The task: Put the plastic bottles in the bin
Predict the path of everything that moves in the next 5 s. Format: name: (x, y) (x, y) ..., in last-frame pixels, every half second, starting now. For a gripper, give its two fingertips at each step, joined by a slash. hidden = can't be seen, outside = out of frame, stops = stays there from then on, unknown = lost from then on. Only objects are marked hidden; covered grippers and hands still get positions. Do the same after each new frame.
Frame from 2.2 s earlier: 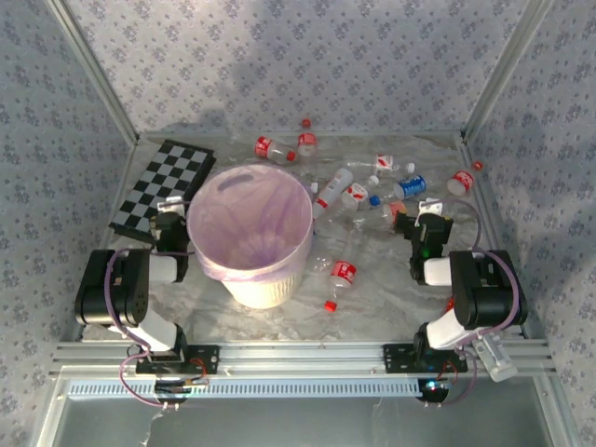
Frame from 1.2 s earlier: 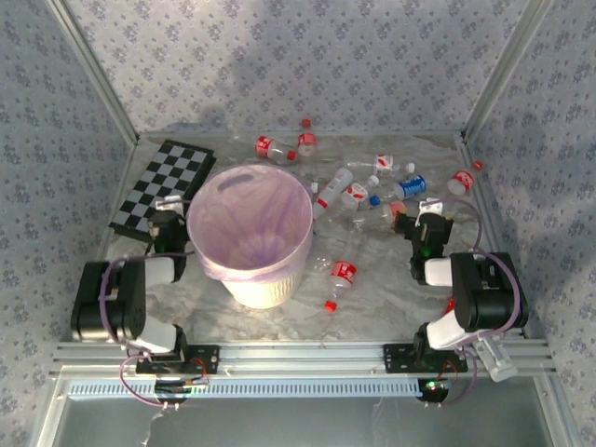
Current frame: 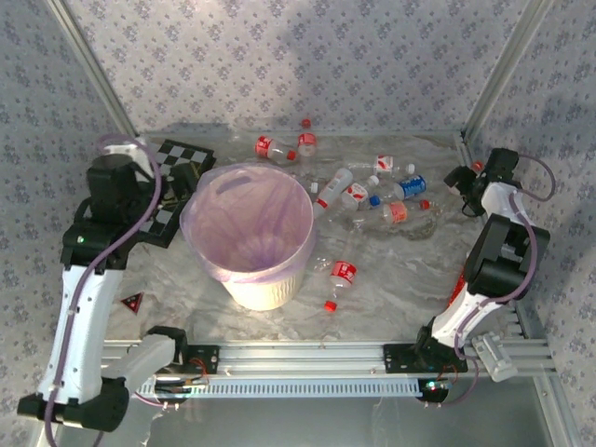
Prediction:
clear bottle with red label and red cap: (463, 181) hidden hidden hidden (351, 147) (326, 159) (320, 153) (294, 146) (257, 206) (258, 241) (264, 247)
robot's left gripper: (151, 177)/(187, 169) (185, 197)/(218, 195) (193, 193)/(223, 188) (176, 172)/(213, 168) (246, 143)/(274, 145) (310, 146)/(332, 150) (315, 137)/(329, 139) (265, 116)/(283, 121) (248, 184)/(267, 193) (256, 226)/(272, 236) (258, 225)/(279, 236)
robot's right gripper: (451, 181)/(470, 201) (436, 184)/(453, 201) (438, 196)/(447, 205) (444, 172)/(455, 180) (346, 188)/(357, 183) (324, 203)/(334, 194) (320, 202)/(340, 185) (373, 198)/(405, 198) (380, 213)/(412, 220) (381, 221)/(412, 229) (369, 247)/(394, 257)

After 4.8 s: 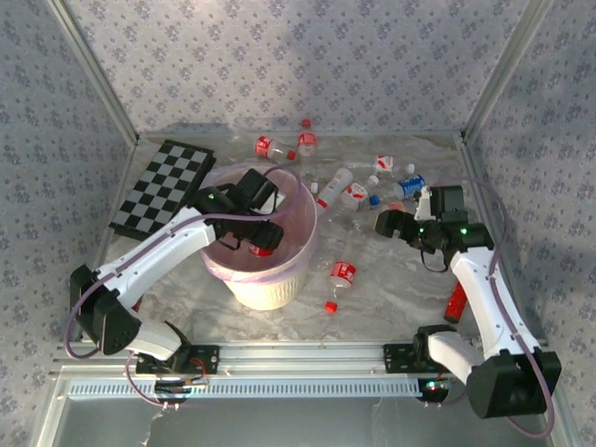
clear bottle with red label and red cap: (345, 267) (345, 267) (346, 267) (363, 255) (376, 211) (365, 207) (354, 204) (325, 191) (292, 176) (258, 160) (257, 215)
robot's left gripper: (258, 229)/(275, 238) (252, 221)/(282, 236) (245, 197)/(278, 213) (247, 165)/(282, 179) (292, 144)/(315, 156) (336, 160)/(355, 174) (352, 169)/(363, 179) (349, 164)/(356, 170) (310, 111)/(319, 118) (237, 113)/(250, 119) (257, 187)/(270, 192)
robot's right gripper: (380, 225)/(408, 236) (355, 258)/(376, 267) (343, 254)/(365, 263) (359, 242)/(373, 247) (364, 194)/(376, 189) (346, 201)/(355, 192) (343, 195)/(352, 187) (341, 202)/(368, 183) (382, 203)/(416, 200) (390, 205)/(423, 210) (388, 208)/(420, 216)

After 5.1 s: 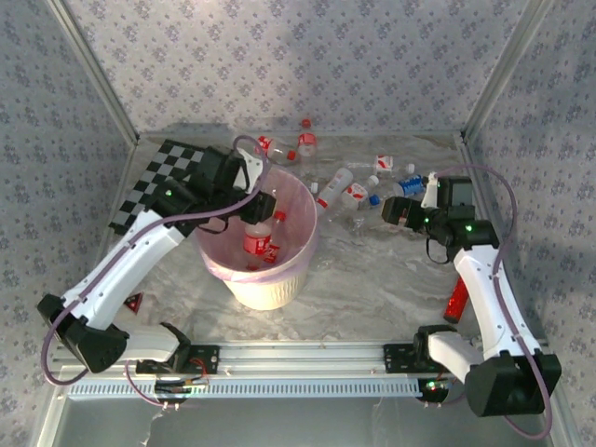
clear bottle with red label and red cap: (258, 230) (265, 246) (264, 249) hidden hidden hidden hidden hidden hidden hidden hidden
clear bottle with orange label: (388, 215) (388, 215) (388, 215) (388, 215) (388, 213) (392, 216) (399, 216) (396, 208) (375, 196) (355, 184) (343, 177)
robot's left gripper: (259, 199)/(271, 203) (266, 213)/(278, 217) (261, 211)/(285, 220) (245, 189)/(278, 201) (224, 186)/(259, 201) (222, 186)/(258, 201) (230, 187)/(264, 201) (266, 164)/(294, 180) (323, 157)/(347, 176) (341, 166)/(359, 185) (346, 171)/(355, 179)
robot's right gripper: (389, 208)/(420, 217) (396, 217)/(420, 241) (382, 220)/(404, 240) (409, 208)/(424, 233) (404, 198)/(414, 224) (406, 201)/(415, 221) (418, 197)/(426, 210) (412, 177)/(421, 186) (370, 154)/(378, 152) (352, 152)/(359, 148) (350, 151)/(361, 146)

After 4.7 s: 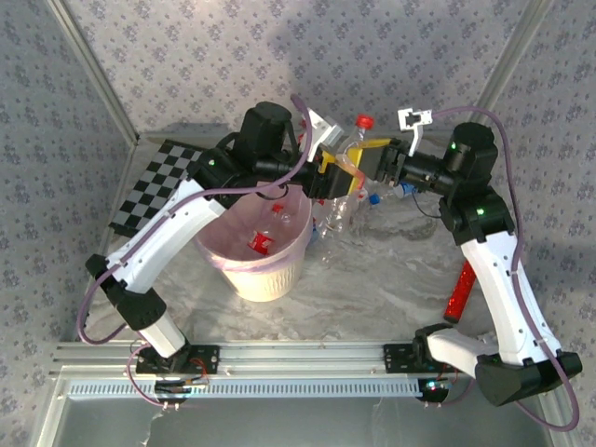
clear bottle with orange label: (346, 179) (341, 175) (270, 144) (251, 192) (248, 223) (251, 225) stops
robot's left gripper: (345, 170)/(357, 181) (342, 166)/(352, 175) (267, 136)/(281, 145) (238, 173)/(253, 179) (241, 221)/(254, 227) (247, 230)/(260, 237) (244, 221)/(270, 235) (236, 193)/(269, 208) (234, 185)/(267, 198) (232, 192)/(265, 202) (231, 195)/(263, 204)
robot's right gripper: (351, 151)/(358, 147) (351, 152)/(369, 147) (374, 175)/(399, 178) (373, 182)/(399, 189) (374, 190)/(401, 197) (372, 195)/(400, 201) (336, 233)/(359, 232) (384, 199)/(404, 215) (399, 183)/(411, 205) (393, 176)/(402, 196) (412, 190)/(417, 201)

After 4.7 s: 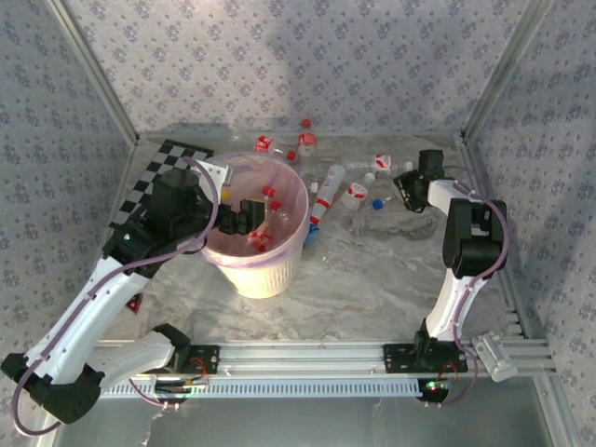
clear bottle with orange label: (256, 225) (251, 224) (247, 222) (246, 222) (246, 222) (245, 222) (244, 222) (243, 222) hidden hidden hidden
bottle with blue label and blue cap: (405, 191) (399, 182) (392, 173) (379, 172) (364, 173) (336, 183) (299, 199) (262, 214) (251, 225) stops
white bin with pink liner: (249, 223) (249, 223) (249, 223) (249, 223) (249, 223) (249, 223) (249, 223) (249, 223) (246, 222) (242, 219) (238, 215)
robot's left gripper: (230, 195)/(263, 204) (239, 185)/(270, 195) (289, 140)/(313, 147) (340, 154)/(361, 162) (359, 163)/(369, 166) (347, 147)/(355, 150) (251, 140)/(264, 145) (248, 199)/(259, 204) (256, 222)/(267, 226) (256, 221)/(266, 225) (249, 219)/(267, 225)
robot's right gripper: (399, 184)/(405, 198) (418, 184)/(425, 194) (391, 183)/(398, 186) (361, 193)/(367, 190) (354, 190)/(359, 187) (358, 187)/(377, 177) (368, 196)/(389, 192) (376, 197)/(399, 196) (378, 196)/(402, 197) (383, 194)/(408, 200) (379, 201)/(404, 209)

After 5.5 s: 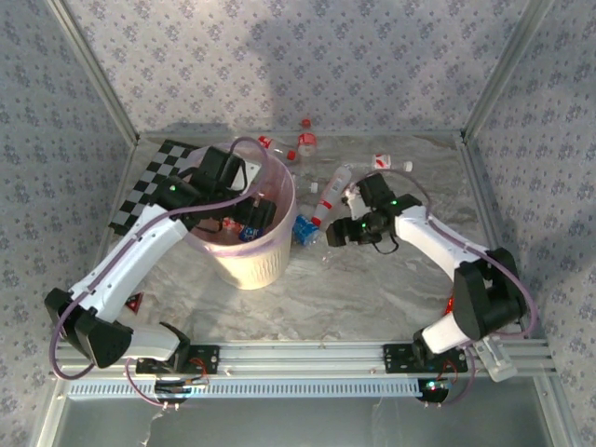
bottle with blue label and white cap: (312, 237) (312, 237) (322, 226) (340, 190) (347, 153) (337, 147) (336, 147) (328, 143) (274, 152) (258, 198) (254, 214)
robot's left gripper: (238, 201)/(269, 212) (231, 186)/(265, 201) (243, 173)/(275, 189) (273, 154)/(301, 158) (314, 140)/(340, 143) (323, 140)/(350, 143) (332, 146)/(347, 148) (322, 141)/(336, 143) (251, 148)/(266, 154) (245, 204)/(258, 210) (247, 218)/(260, 225)
robot's right gripper: (331, 240)/(353, 238) (315, 252)/(338, 249) (324, 242)/(336, 240) (349, 207)/(359, 208) (350, 177)/(358, 176) (341, 176)/(349, 175) (340, 176)/(348, 174) (344, 183)/(366, 178) (354, 196)/(376, 197) (352, 199)/(373, 200) (351, 201)/(373, 203)

